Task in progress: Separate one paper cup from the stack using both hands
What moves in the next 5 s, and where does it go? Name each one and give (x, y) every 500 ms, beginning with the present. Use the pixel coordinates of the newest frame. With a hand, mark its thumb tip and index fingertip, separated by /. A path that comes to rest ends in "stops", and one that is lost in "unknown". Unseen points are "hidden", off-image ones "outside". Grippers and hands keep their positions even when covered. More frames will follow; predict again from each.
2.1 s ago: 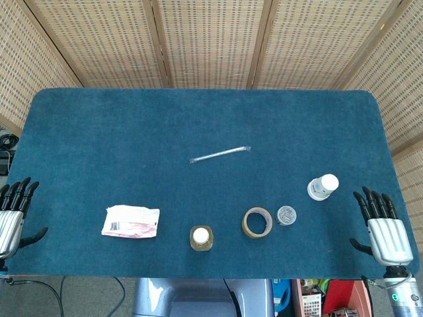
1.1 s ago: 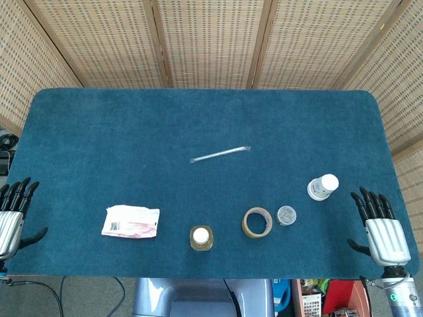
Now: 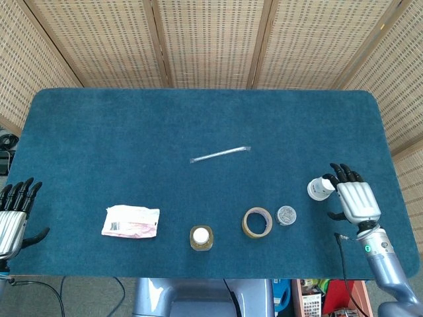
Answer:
stack of white paper cups: (323, 188) (323, 188) (323, 188) (322, 187) (306, 183) (274, 172) (241, 164) (219, 160) stops
white paper cup with green print: (321, 189) (321, 189) (321, 189) (319, 188) (304, 183) (271, 172) (236, 163) (214, 160) stops
left robot hand: (49, 228)/(42, 182) (51, 228)/(44, 183) (52, 228)/(47, 183) (53, 228)/(48, 183) (53, 228)/(48, 182) (55, 226)/(49, 182) (60, 225)/(54, 181) (71, 219)/(61, 175) (99, 206)/(88, 167) (130, 190)/(126, 160) (153, 184)/(154, 160)
right robot hand: (328, 213)/(323, 176) (322, 205)/(317, 173) (324, 202)/(322, 173) (323, 199)/(323, 176) (307, 193)/(309, 173) (278, 184)/(281, 163) (245, 176)/(249, 153) (224, 173)/(228, 149) stops

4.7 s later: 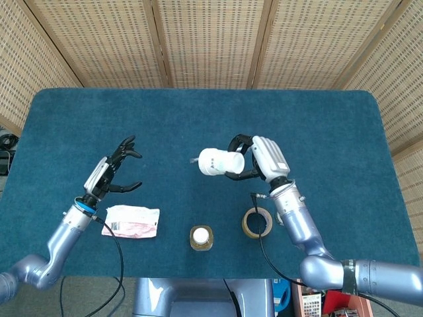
stack of white paper cups: (221, 162) (217, 160) (214, 163) (215, 165) (215, 165) (212, 165) (210, 167) (211, 169) (213, 169) stops
white paper cup with green print: (216, 162) (213, 160) (209, 162) (210, 165) (210, 165) (207, 165) stops
left robot hand: (141, 183)/(141, 157) (163, 186)/(165, 163) (171, 184)/(171, 167) (178, 188)/(177, 173) (181, 188)/(179, 174) (186, 186)/(183, 173) (191, 185)/(188, 168) (195, 183)/(191, 166) (197, 179)/(193, 165) (197, 178)/(194, 165) (195, 176)/(192, 164)
right robot hand: (225, 174)/(229, 151) (223, 172)/(227, 149) (220, 175)/(223, 151) (221, 177)/(224, 154) (221, 176)/(224, 153) (219, 177)/(221, 154) (217, 178)/(219, 155) (217, 180)/(220, 157) (219, 180)/(221, 157) stops

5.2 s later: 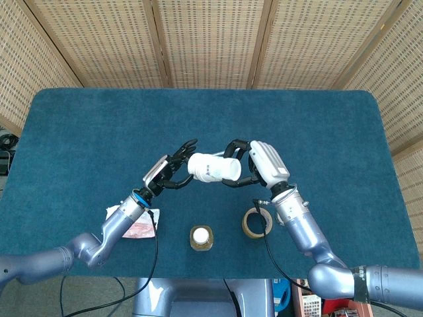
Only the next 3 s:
stack of white paper cups: (215, 168) (227, 164) (241, 162) (273, 169) (296, 182) (304, 191) (301, 196)
white paper cup with green print: (207, 166) (196, 164) (184, 163) (161, 168) (141, 182) (138, 192) (155, 192)
left robot hand: (193, 175)/(191, 164) (184, 176)/(182, 165) (172, 176)/(170, 164) (150, 181)/(149, 170) (128, 191)/(129, 184) (111, 201)/(114, 186) (98, 213)/(98, 177)
right robot hand: (222, 180)/(225, 157) (231, 176)/(234, 153) (245, 174)/(249, 152) (275, 181)/(279, 160) (296, 193)/(299, 173) (308, 203)/(310, 177) (317, 207)/(319, 167)

